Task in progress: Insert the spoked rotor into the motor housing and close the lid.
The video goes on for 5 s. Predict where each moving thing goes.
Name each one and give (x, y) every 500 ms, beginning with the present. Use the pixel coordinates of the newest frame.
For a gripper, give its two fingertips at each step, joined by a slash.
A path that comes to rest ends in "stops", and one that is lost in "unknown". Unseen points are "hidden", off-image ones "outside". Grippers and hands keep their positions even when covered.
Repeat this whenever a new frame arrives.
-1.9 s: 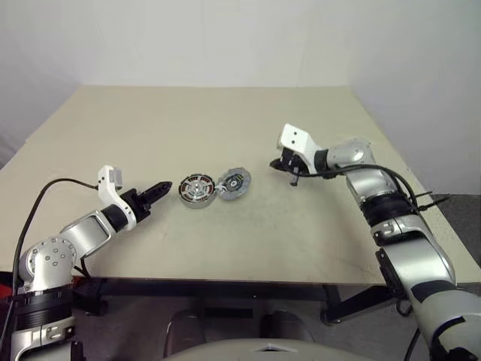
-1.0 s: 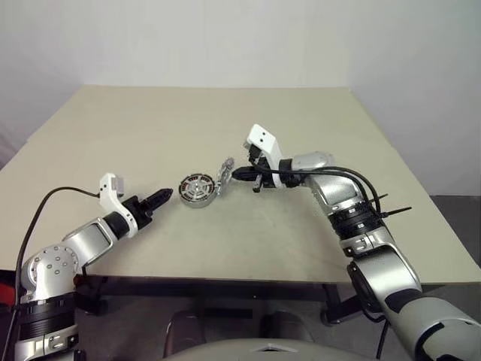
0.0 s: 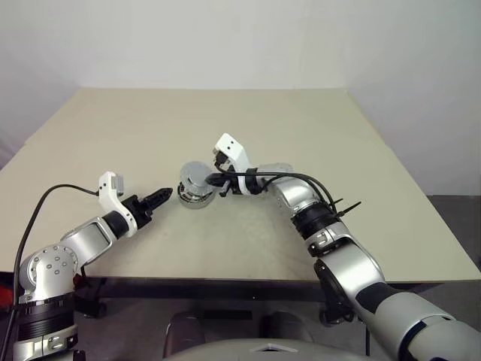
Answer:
grey motor housing with hinged lid: (196, 186) (196, 190) (196, 190) (196, 190) (196, 190) (194, 190) (192, 190) (191, 190) stops
left gripper: (173, 190)/(170, 188) (174, 191)/(171, 190) (175, 195)/(172, 193) (171, 197)/(168, 196) (172, 196)/(168, 195) (172, 195)/(168, 194) (167, 196)/(164, 196) (162, 199)/(159, 198) (161, 199)/(158, 198) stops
right gripper: (205, 180)/(207, 178) (199, 184)/(201, 181) (195, 183)/(198, 179) (187, 174)/(192, 167) (187, 188)/(199, 172) (187, 194)/(201, 174) (188, 188)/(198, 175) (191, 184)/(196, 176) (186, 189)/(196, 175) (181, 194)/(196, 174) (179, 197)/(195, 175)

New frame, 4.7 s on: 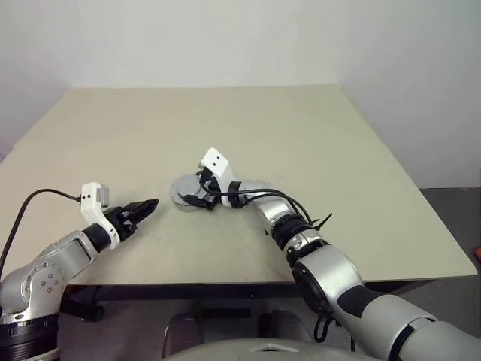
right gripper: (180, 196)/(196, 174) (179, 198)/(194, 175) (180, 196)/(192, 174) (180, 196)/(194, 174) (180, 198)/(193, 175) (180, 199)/(192, 175) (181, 199)/(192, 175) (181, 199)/(193, 175) (182, 198)/(194, 174) (185, 199)/(195, 176) (189, 200)/(199, 176)

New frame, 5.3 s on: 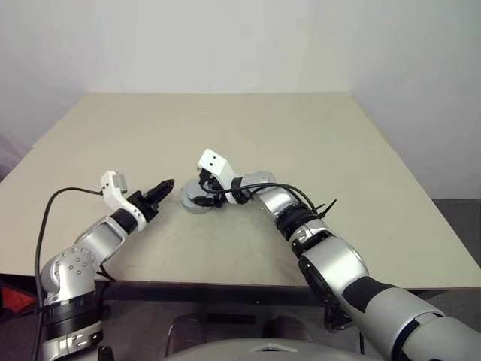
grey motor housing with hinged lid: (198, 196) (198, 196) (198, 196) (198, 196) (198, 196) (197, 196) (196, 196) (196, 194) (195, 191) (193, 190) (190, 188)
left gripper: (174, 180)/(171, 179) (182, 182)/(179, 183) (189, 185)/(188, 187) (194, 186)/(192, 188) (193, 184)/(191, 187) (189, 184)/(187, 187) (183, 186)/(181, 189) (180, 187)/(179, 190) (178, 188)/(177, 191) (176, 189)/(175, 192) (174, 187)/(173, 190)
right gripper: (191, 199)/(201, 176) (190, 200)/(201, 176) (190, 201)/(201, 176) (196, 201)/(208, 176) (211, 195)/(221, 178) (218, 181)/(222, 182) (210, 188)/(223, 192) (197, 186)/(215, 194) (189, 180)/(207, 191) (189, 177)/(205, 189) (191, 178)/(203, 187)

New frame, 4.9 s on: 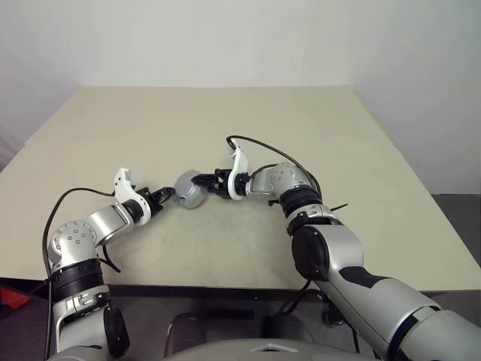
grey motor housing with hinged lid: (191, 190) (188, 180) (185, 171) (181, 160) (180, 154) (182, 140) (176, 132) (171, 124) (170, 125) (171, 131) (171, 136)
left gripper: (175, 189)/(174, 192) (172, 180)/(170, 184) (168, 172)/(167, 175) (164, 165)/(162, 168) (156, 163)/(155, 167) (147, 153)/(148, 160) (137, 138)/(147, 154) (144, 132)/(158, 149) (151, 137)/(162, 154) (158, 141)/(169, 159) (164, 140)/(177, 160)
right gripper: (191, 180)/(203, 189) (190, 169)/(201, 181) (189, 159)/(199, 173) (188, 147)/(197, 162) (189, 141)/(197, 157) (193, 128)/(198, 146) (188, 120)/(192, 139) (184, 111)/(190, 132) (184, 111)/(190, 133) (183, 117)/(190, 138) (182, 123)/(191, 141)

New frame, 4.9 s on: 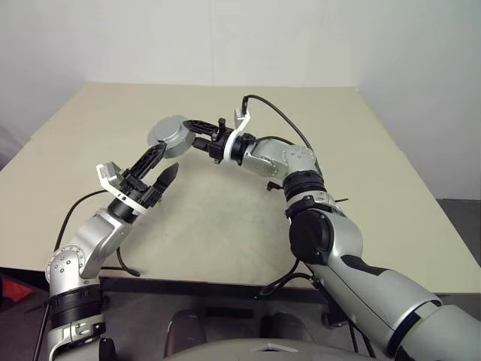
grey motor housing with hinged lid: (171, 136) (170, 136) (170, 135) (172, 136) (170, 141) (150, 151) (102, 170) (95, 185) (97, 186) (103, 189) (110, 194)
left gripper: (165, 143)/(178, 162) (160, 128)/(173, 152) (157, 120)/(169, 145) (161, 127)/(168, 147) (159, 132)/(166, 151) (138, 142)/(146, 160) (91, 163)/(98, 179) (85, 176)/(90, 191) (87, 179)/(91, 193) (91, 175)/(98, 197) (102, 186)/(107, 210)
right gripper: (183, 123)/(191, 141) (182, 122)/(190, 141) (181, 121)/(190, 140) (182, 119)/(190, 139) (185, 114)/(194, 139) (194, 115)/(204, 137) (203, 119)/(211, 141) (204, 124)/(212, 144) (203, 137)/(214, 154) (205, 140)/(217, 156) (207, 141)/(218, 156)

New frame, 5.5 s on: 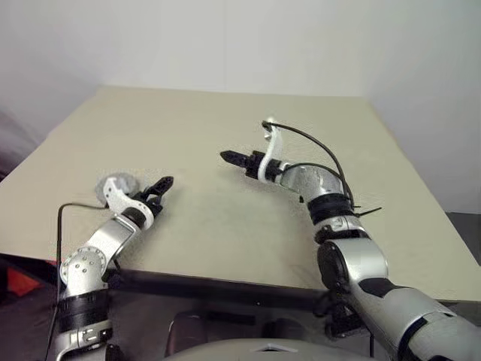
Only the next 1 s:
left gripper: (173, 178)/(161, 197) (186, 173)/(165, 176) (192, 168)/(169, 168)
right gripper: (220, 153)/(226, 156) (249, 182)/(256, 170) (253, 192)/(259, 175)

